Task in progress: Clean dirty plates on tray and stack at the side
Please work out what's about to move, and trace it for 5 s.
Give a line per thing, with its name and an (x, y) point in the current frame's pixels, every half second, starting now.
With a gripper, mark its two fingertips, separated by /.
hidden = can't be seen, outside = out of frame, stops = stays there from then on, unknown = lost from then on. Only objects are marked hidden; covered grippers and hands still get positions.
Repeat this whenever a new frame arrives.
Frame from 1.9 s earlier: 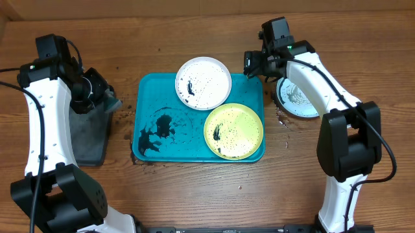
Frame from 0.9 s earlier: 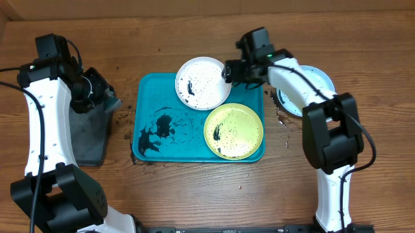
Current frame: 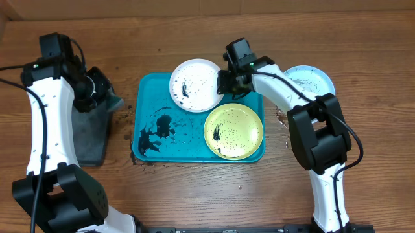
white plate: (197, 85) (170, 100) (171, 113) (171, 112) (171, 107) (171, 105) (171, 105) (172, 106) (177, 103) stops
dark green sponge: (113, 102) (129, 96) (144, 97) (177, 109) (179, 105) (179, 104) (179, 105) (174, 116) (167, 109) (176, 104) (170, 106)
robot's left gripper: (108, 95)/(108, 95) (126, 88)/(126, 88) (142, 90)/(142, 90) (176, 102)/(177, 102) (178, 99)/(178, 98) (179, 97)/(179, 97) (178, 99)/(178, 99) (172, 113)/(172, 113) (151, 109)/(151, 109) (182, 95)/(182, 95) (169, 105)/(169, 105)
robot's right gripper: (218, 88)/(223, 89) (195, 105)/(199, 105) (199, 111)/(200, 111) (197, 108)/(199, 108) (200, 107)/(200, 107) (200, 105)/(200, 105) (200, 105)/(200, 105) (202, 105)/(202, 105) (206, 104)/(206, 104) (210, 101)/(210, 101) (210, 101)/(210, 101)

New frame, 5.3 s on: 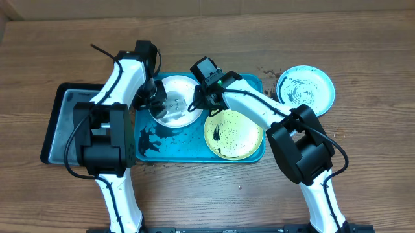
white plate: (176, 101) (180, 100) (181, 98) (184, 85) (185, 78) (180, 81) (182, 84) (225, 86) (268, 89) (305, 91) (305, 91)
dark green sponge: (158, 107) (164, 93) (161, 105) (105, 99) (66, 97) (61, 103) (57, 108) (60, 106) (64, 103) (67, 101) (71, 99)
robot's left gripper: (152, 106)/(152, 106) (166, 85)/(167, 85) (155, 106)/(155, 106) (95, 86)/(96, 86) (54, 102)/(54, 102) (49, 105)/(49, 105) (50, 105)/(50, 105) (50, 105)/(50, 104) (59, 99)/(59, 99) (59, 99)/(59, 98) (67, 94)/(67, 94)
robot's right gripper: (206, 103)/(206, 103) (209, 100)/(209, 100) (209, 101)/(209, 101) (214, 83)/(214, 83) (200, 57)/(200, 57) (175, 62)/(175, 62) (193, 70)/(193, 70) (306, 67)/(306, 67) (340, 90)/(341, 91) (308, 85)/(333, 96) (248, 96)/(273, 95)

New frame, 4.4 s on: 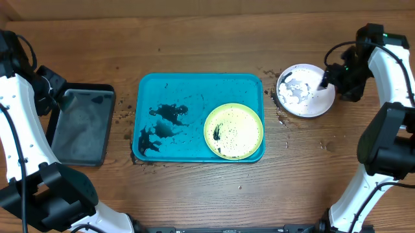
yellow plate: (233, 131) (233, 131) (233, 131) (233, 131) (233, 131) (232, 131) (227, 131) (216, 126) (204, 122) (200, 114) (199, 112)
dark green sponge: (66, 101) (71, 99) (75, 97) (75, 96) (76, 96) (77, 95) (85, 93) (120, 91) (155, 88) (185, 94) (190, 97)
robot's left gripper: (59, 99)/(59, 98) (66, 95)/(66, 95) (68, 93)/(68, 93) (68, 93)/(69, 93) (70, 92)/(70, 92) (71, 91)/(71, 91) (73, 90)/(73, 90) (88, 84)/(88, 84) (147, 74)/(147, 74) (188, 90)/(188, 90) (189, 91)/(189, 91)
robot's right gripper: (315, 89)/(336, 98) (252, 88)/(277, 88) (247, 124)/(264, 122) (253, 132)/(263, 132) (255, 125)/(265, 124) (254, 128)/(264, 128) (252, 129)/(259, 129) (249, 124)/(249, 124) (231, 112)/(231, 112) (229, 112)/(229, 112) (227, 109)/(227, 109)

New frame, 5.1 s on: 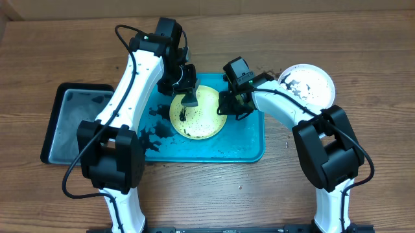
yellow plate: (198, 113) (195, 111) (196, 113) (196, 113) (196, 113) (196, 114) (195, 114) (196, 115) (196, 116) (197, 112) (192, 96)
dark green sponge: (190, 97) (191, 102) (193, 114) (188, 120) (183, 102) (191, 116) (180, 119) (197, 116) (198, 119) (158, 104) (107, 99)
robot's left gripper: (190, 91)/(190, 91) (191, 95)/(192, 95) (193, 107)/(193, 107) (182, 114)/(182, 114) (183, 94)/(183, 94) (198, 115)/(198, 115) (168, 114)/(168, 114) (204, 98)/(204, 98) (198, 115)/(198, 115) (148, 97)/(148, 97) (94, 92)/(94, 92)
robot's right gripper: (225, 110)/(225, 110) (223, 108)/(223, 108) (224, 111)/(224, 111) (225, 113)/(225, 113) (225, 113)/(225, 113) (225, 113)/(225, 113) (223, 115)/(223, 115) (224, 115)/(224, 115) (224, 115)/(224, 115) (226, 117)/(226, 117) (223, 82)/(223, 82)

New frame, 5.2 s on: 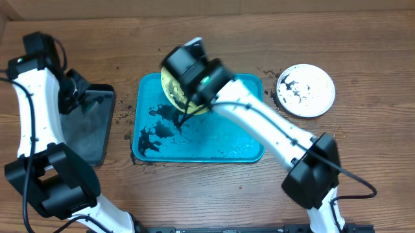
yellow plate: (188, 86) (187, 88) (187, 90) (186, 91) (189, 90) (210, 82) (220, 77) (197, 90) (224, 89) (265, 84) (305, 79)
dark green sponge: (88, 104) (87, 111) (86, 118) (85, 125) (80, 127) (77, 124) stops
robot's left gripper: (82, 102)/(82, 102) (75, 108)/(75, 108) (77, 109)/(77, 109) (79, 118)/(84, 112) (69, 106)/(74, 101) (65, 108)/(85, 82) stops
robot's right gripper: (213, 71)/(213, 71) (190, 63)/(190, 63) (186, 69)/(186, 69) (196, 75)/(196, 75) (201, 75)/(201, 75) (247, 67)/(247, 67) (246, 51)/(246, 51) (204, 64)/(204, 64) (199, 82)/(199, 82) (287, 50)/(287, 50) (344, 87)/(344, 87)

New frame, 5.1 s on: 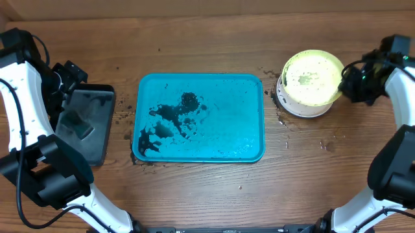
yellow plate: (313, 78) (307, 88) stops
robot's right gripper: (339, 93)/(339, 93) (327, 95)/(338, 104) (332, 87)/(347, 96) (305, 125)/(338, 136) (305, 127)/(338, 138) (309, 120)/(343, 126) (304, 136)/(337, 133) (302, 133)/(335, 127) (303, 132)/(335, 127) (315, 129)/(349, 131) (312, 129)/(346, 131)

